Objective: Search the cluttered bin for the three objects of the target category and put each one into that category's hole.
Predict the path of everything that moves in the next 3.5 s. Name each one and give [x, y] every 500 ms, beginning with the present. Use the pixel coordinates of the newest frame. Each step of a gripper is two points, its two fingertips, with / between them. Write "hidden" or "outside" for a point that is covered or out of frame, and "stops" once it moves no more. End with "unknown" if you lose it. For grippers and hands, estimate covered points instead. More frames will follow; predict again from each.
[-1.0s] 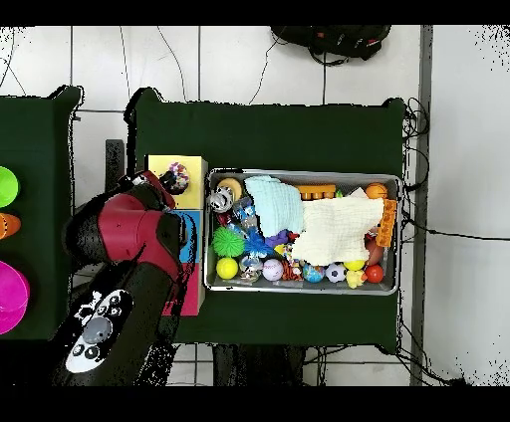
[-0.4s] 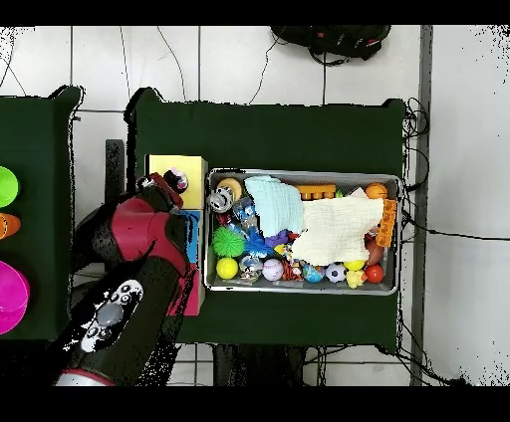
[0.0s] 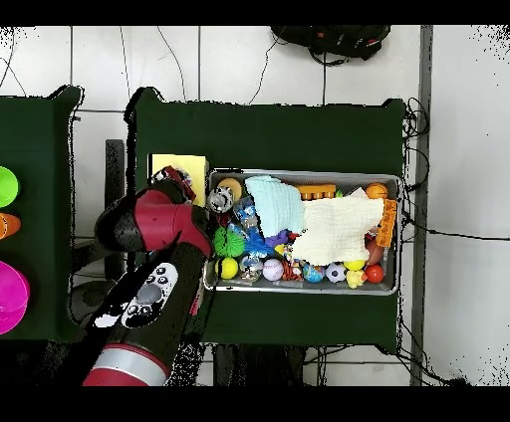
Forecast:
gripper: [193, 171]/[193, 171] [191, 170]/[195, 173] [191, 169]/[195, 174] [190, 171]/[194, 176] [187, 173]/[193, 182] [184, 177]/[190, 185] [177, 176]/[185, 188] [175, 172]/[186, 188]

